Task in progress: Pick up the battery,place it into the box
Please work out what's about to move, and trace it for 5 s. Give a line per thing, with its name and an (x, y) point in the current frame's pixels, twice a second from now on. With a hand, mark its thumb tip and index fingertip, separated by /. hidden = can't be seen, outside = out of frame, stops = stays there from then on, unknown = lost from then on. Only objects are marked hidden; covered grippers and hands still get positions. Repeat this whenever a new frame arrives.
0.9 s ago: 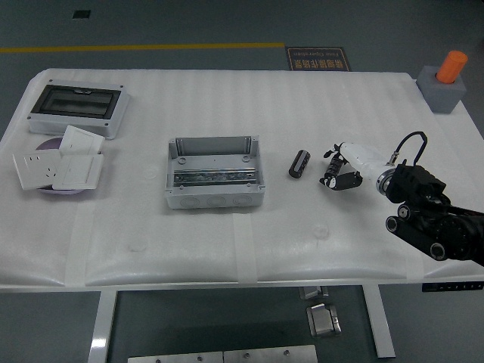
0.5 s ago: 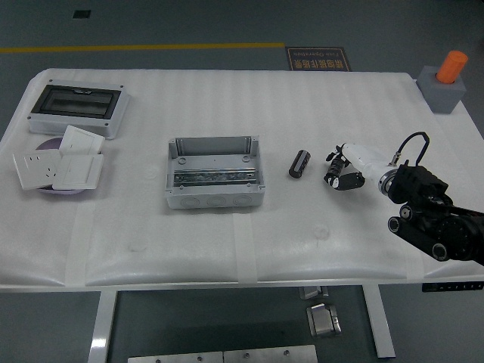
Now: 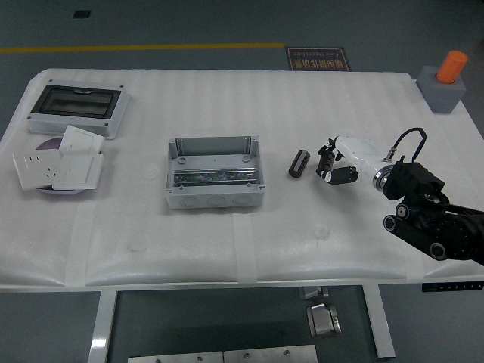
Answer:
dark cylindrical battery: (325, 163) (290, 142) (243, 158) (222, 177) (219, 186) stops
dark cylindrical battery: (299, 164) (299, 164) hidden (299, 164) (299, 164) (299, 164) (299, 164) (299, 164) (299, 164) (299, 163) (289, 147)
five-fingered robot hand: (319, 174)/(318, 154) (286, 154)/(284, 131) (240, 171)/(237, 145) (228, 171)/(235, 128) (265, 166)/(282, 116) (289, 174)/(305, 131) (286, 179)/(300, 139) (284, 178)/(299, 141) (287, 178)/(300, 147) (290, 176)/(301, 149) (282, 162)/(291, 131)

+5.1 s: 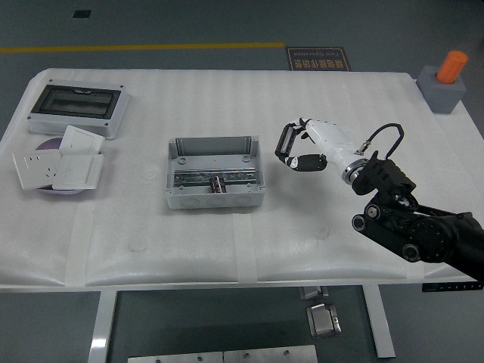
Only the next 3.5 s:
dark cylindrical battery: (218, 185) (218, 185) (245, 185) (239, 185) (245, 185) stops
dark cylindrical battery: (286, 141) (219, 158) (196, 188) (200, 192) stops
five-fingered robot hand: (279, 157)/(287, 126) (220, 178)/(219, 140) (213, 177)/(227, 123) (235, 176)/(234, 117) (289, 176)/(250, 125) (322, 158)/(285, 123) (323, 141)/(308, 98) (320, 119)/(323, 73)

